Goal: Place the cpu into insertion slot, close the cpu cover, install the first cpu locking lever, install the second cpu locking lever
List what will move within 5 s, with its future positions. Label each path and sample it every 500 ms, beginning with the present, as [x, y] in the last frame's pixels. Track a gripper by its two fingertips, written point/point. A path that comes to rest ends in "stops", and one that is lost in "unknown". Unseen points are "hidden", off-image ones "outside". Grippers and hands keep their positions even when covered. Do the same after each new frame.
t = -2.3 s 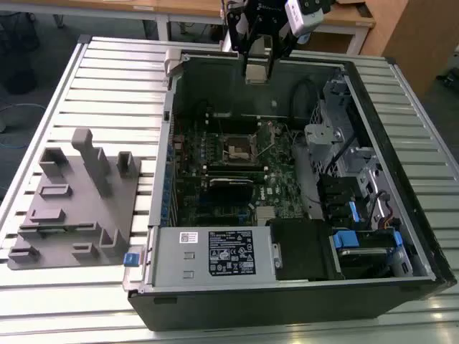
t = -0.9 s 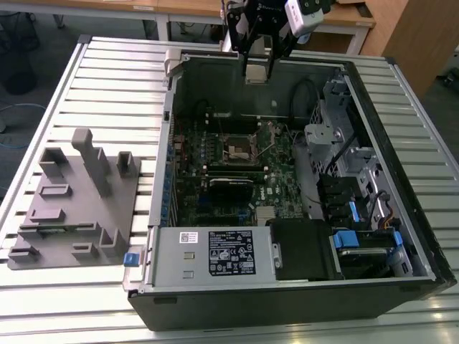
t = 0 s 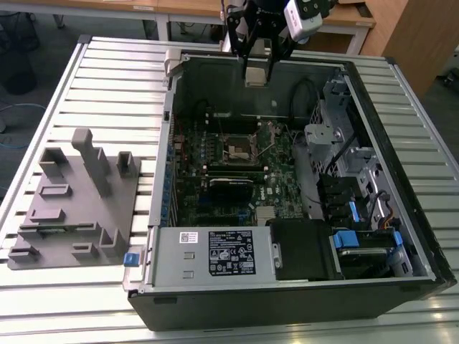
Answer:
silver cpu chip: [256, 77] [256, 78] [255, 81] [253, 83] [251, 86] [250, 88] [250, 89] [250, 89] [249, 92] stops
black robot gripper: [243, 79]/[268, 80] [243, 81]/[268, 81] [242, 83]/[267, 84] [241, 85]/[265, 87] [239, 88]/[263, 89] [238, 90]/[262, 91] [237, 91]/[262, 92] [237, 91]/[262, 92] [237, 94]/[261, 95] stops

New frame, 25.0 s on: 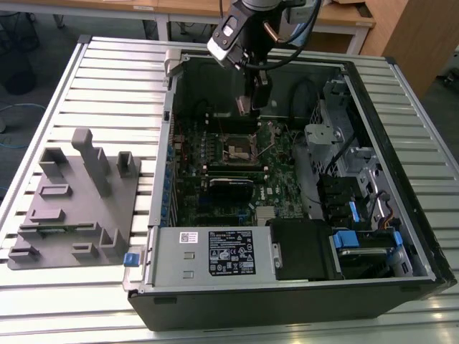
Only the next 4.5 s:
silver cpu chip: [245, 105] [245, 106] [245, 106] [244, 106] [244, 107] [242, 111] [241, 114] [241, 116] [240, 119] [240, 122]
black robot gripper: [246, 97]/[255, 116] [247, 98]/[254, 117] [247, 98]/[253, 118] [247, 99]/[253, 118] [247, 100]/[252, 120] [247, 103]/[251, 122] [246, 106]/[250, 125] [245, 109]/[249, 128] [245, 112]/[249, 131] [245, 115]/[248, 133]

